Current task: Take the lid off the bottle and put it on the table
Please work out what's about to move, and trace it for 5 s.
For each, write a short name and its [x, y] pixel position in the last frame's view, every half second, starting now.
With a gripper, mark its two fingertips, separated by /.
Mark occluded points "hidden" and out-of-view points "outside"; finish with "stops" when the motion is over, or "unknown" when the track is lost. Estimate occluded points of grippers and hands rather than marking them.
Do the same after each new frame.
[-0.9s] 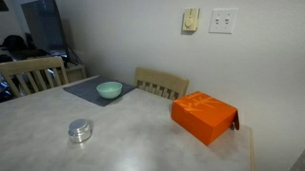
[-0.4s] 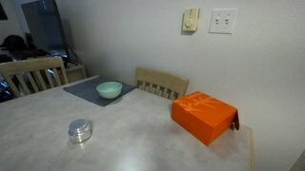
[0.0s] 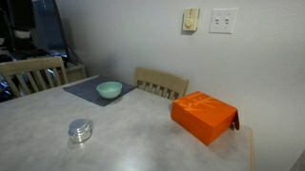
gripper: [24, 49]/[5, 38] [34, 73]/[13, 58] [38, 83]/[21, 71] [48, 101]/[30, 93] [60, 100]/[44, 90] [71, 112]/[58, 102] [74, 110]/[60, 101] [80, 113]/[68, 103] [81, 127]/[70, 116] [80, 131]/[70, 120] [81, 130]/[73, 123]

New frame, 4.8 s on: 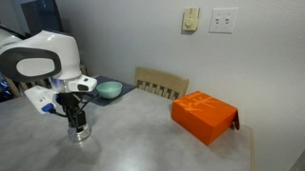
silver metal lid: [78, 125] [75, 119] [72, 112] [75, 109] [91, 110] [102, 141] [109, 149] [117, 143] [122, 140] [121, 142] [120, 142]
gripper: [80, 131]/[72, 123] [81, 130]/[73, 123] [72, 124]/[65, 118] [77, 110]/[71, 103] [93, 120]/[87, 108] [102, 151]/[97, 139] [109, 160]/[103, 149] [119, 150]/[113, 140] [122, 145]/[116, 135] [122, 151]/[115, 140] [123, 152]/[114, 139]

